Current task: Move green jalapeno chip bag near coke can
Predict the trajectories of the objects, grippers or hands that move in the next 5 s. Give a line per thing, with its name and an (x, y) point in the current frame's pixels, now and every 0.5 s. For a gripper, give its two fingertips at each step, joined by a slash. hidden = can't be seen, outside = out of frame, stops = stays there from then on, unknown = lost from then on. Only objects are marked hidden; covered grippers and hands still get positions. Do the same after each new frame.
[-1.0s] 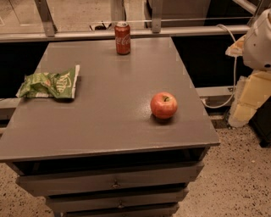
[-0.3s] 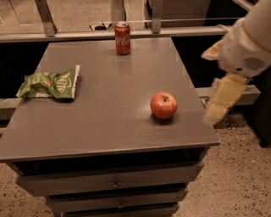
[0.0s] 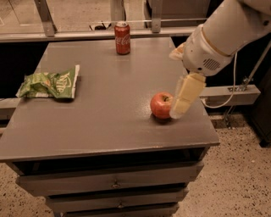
green jalapeno chip bag: (50, 85) (50, 85) (50, 85) (50, 85) (50, 85) (50, 85) (47, 85) (48, 83) (55, 78) (71, 69) (72, 70)
robot gripper: (174, 115)/(171, 56) (145, 107)/(145, 51) (108, 105)/(113, 53) (83, 103)/(91, 57) (62, 100)/(74, 58) (47, 99)/(61, 61) (42, 97)/(53, 70) (43, 91)/(50, 77) (51, 81)/(53, 75) (68, 72)/(70, 66) (69, 73)/(71, 67)

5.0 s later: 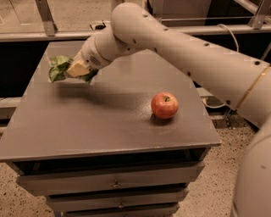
green jalapeno chip bag: (72, 70) (101, 64) (131, 53) (149, 46) (149, 47) (149, 48) (148, 49) (148, 51) (147, 52) stops
robot gripper: (69, 73)/(71, 67) (97, 67)/(99, 61) (127, 57)/(129, 51) (145, 50)/(147, 44) (145, 50)/(147, 44) (145, 50)/(147, 45) (142, 53)/(148, 43) (136, 58)/(148, 39) (130, 62)/(149, 36) (132, 61)/(154, 28) (134, 63)/(161, 19)

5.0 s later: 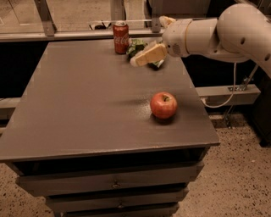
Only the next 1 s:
robot gripper: (134, 63)/(161, 19) (140, 61)/(169, 13) (149, 56)/(180, 8)

